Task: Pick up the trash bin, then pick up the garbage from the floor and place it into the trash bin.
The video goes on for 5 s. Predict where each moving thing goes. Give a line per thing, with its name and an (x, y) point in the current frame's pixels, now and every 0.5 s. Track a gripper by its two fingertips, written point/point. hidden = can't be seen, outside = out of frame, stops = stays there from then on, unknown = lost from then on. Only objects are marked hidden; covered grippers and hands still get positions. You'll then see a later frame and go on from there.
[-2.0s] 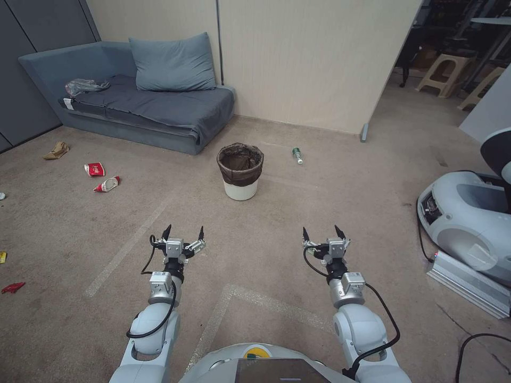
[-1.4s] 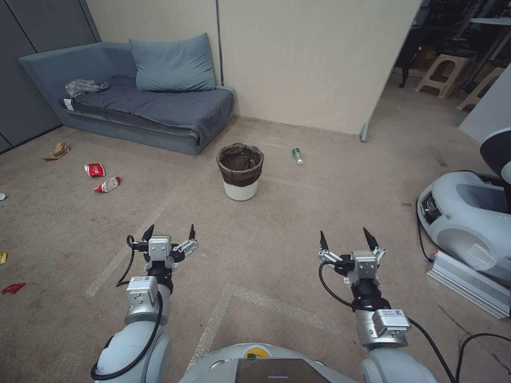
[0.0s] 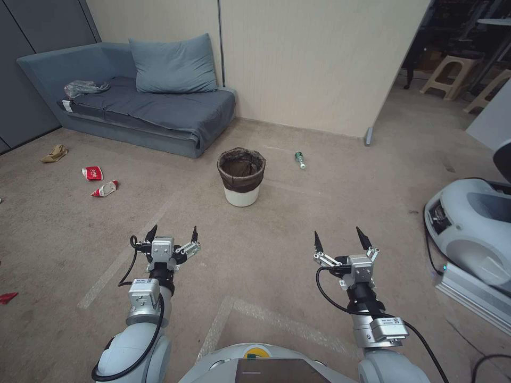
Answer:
white trash bin with dark liner: (241, 176) (240, 200) (239, 229) (239, 251) (239, 255) (239, 255) (239, 255) (239, 255) (239, 255) stops
clear plastic bottle with green label: (300, 160) (306, 176) (312, 195) (316, 208) stops
robot's left gripper: (159, 225)/(197, 226) (160, 226)/(198, 226) (161, 226)/(199, 227) (163, 227)/(200, 227) (177, 233)/(212, 233) (179, 243)/(211, 241) (189, 244)/(218, 241) (190, 246)/(218, 243) (196, 252)/(222, 248) (207, 257)/(224, 254) (214, 257)/(217, 257)

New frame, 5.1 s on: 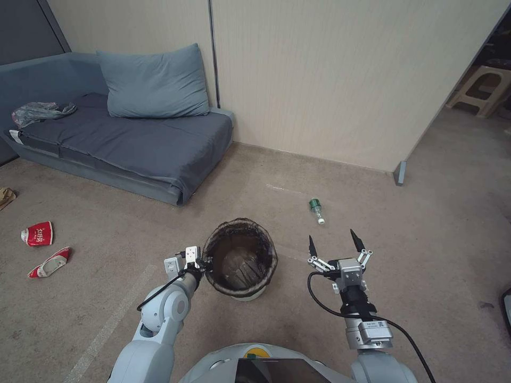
white trash bin with dark liner: (240, 259) (240, 260) (230, 256) (215, 247) stops
clear plastic bottle with green label: (316, 211) (316, 211) (316, 211) (316, 211) (317, 213) (324, 232) (332, 258) (335, 263) stops
robot's left gripper: (216, 257)/(216, 257) (215, 258)/(215, 258) (199, 248)/(200, 248) (177, 236)/(177, 236) stops
robot's right gripper: (351, 232)/(312, 237) (356, 232)/(315, 234) (355, 231)/(315, 233) (358, 231)/(317, 232) stops

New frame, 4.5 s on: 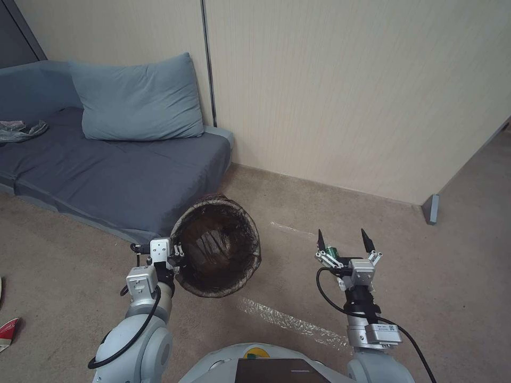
robot's right gripper: (361, 231)/(321, 231) (361, 231)/(321, 231) (361, 231)/(321, 231) (361, 231)/(321, 231) (392, 222)/(349, 219) (393, 225)/(356, 220) (379, 231)/(346, 228) (374, 233)/(343, 230) (355, 246)/(328, 246) (351, 251)/(326, 251) (344, 260)/(325, 260)

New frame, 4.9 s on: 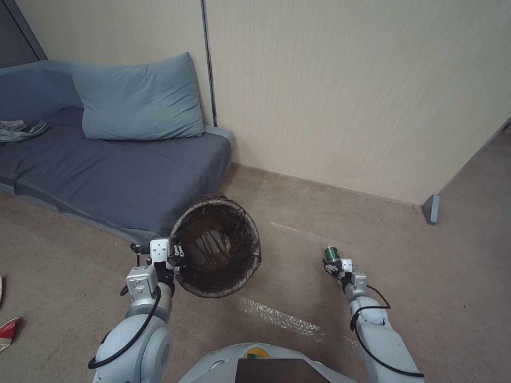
clear plastic bottle with green label: (335, 263) (336, 249) (337, 235) (338, 222) (262, 221) (227, 227) (219, 238) (209, 252) (202, 256) (201, 255) (208, 256)
robot's left gripper: (179, 234)/(179, 234) (179, 234)/(179, 234) (179, 234)/(179, 234) (179, 234)/(179, 234) (179, 234)/(179, 234) (179, 234)/(179, 234) (179, 234)/(179, 234) (179, 234)/(179, 234) (179, 234)/(179, 234) (179, 234)/(179, 234) (195, 239)/(195, 239)
robot's right gripper: (345, 256)/(323, 256) (340, 265)/(330, 264) (339, 264)/(332, 264) (342, 236)/(334, 236) (259, 208)/(252, 214) (222, 237)/(215, 245) (223, 241)/(212, 253) (232, 237)/(210, 261) (235, 236)/(211, 261) (345, 178)/(306, 191) (395, 222)/(352, 218)

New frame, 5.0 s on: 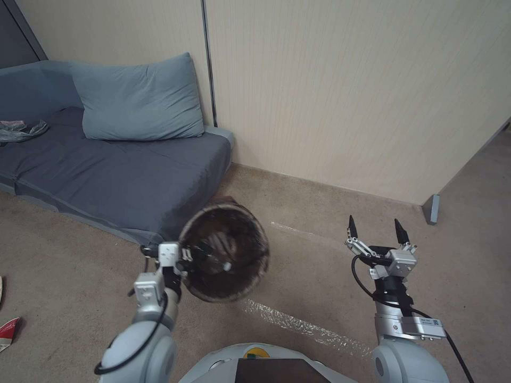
white trash bin with dark liner: (224, 251) (265, 286) (259, 278) (259, 278) (255, 285) (247, 286) (243, 283) (237, 278) (235, 275) (235, 274) (236, 271)
clear plastic bottle with green label: (208, 256) (250, 280) (246, 272) (245, 272) (240, 282) (233, 283) (229, 282) (225, 279) (223, 278) (223, 276) (224, 273)
robot's left gripper: (195, 239)/(195, 239) (229, 259)/(229, 259) (223, 252)/(223, 252) (222, 253)/(222, 253) (218, 260)/(218, 260) (211, 260)/(211, 260) (207, 259)/(207, 259) (201, 256)/(202, 256) (199, 255)/(199, 255) (199, 255)/(200, 255) (201, 250)/(201, 250)
robot's right gripper: (395, 222)/(352, 218) (389, 215)/(347, 211) (390, 214)/(347, 211) (390, 216)/(348, 213) (389, 215)/(347, 212) (385, 213)/(344, 210) (380, 211)/(340, 209) (374, 209)/(333, 209) stops

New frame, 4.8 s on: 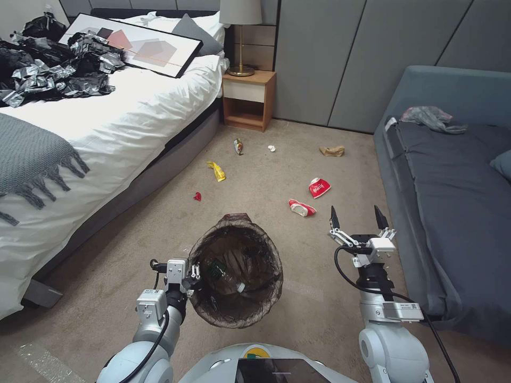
robot's right gripper: (376, 208)/(335, 208) (377, 209)/(337, 209) (381, 208)/(340, 207) (381, 207)/(340, 206) (382, 205)/(341, 204) (374, 198)/(333, 201) (323, 222)/(297, 235) (313, 252)/(296, 270) (320, 251)/(303, 267) (323, 248)/(306, 262) (318, 254)/(304, 264)

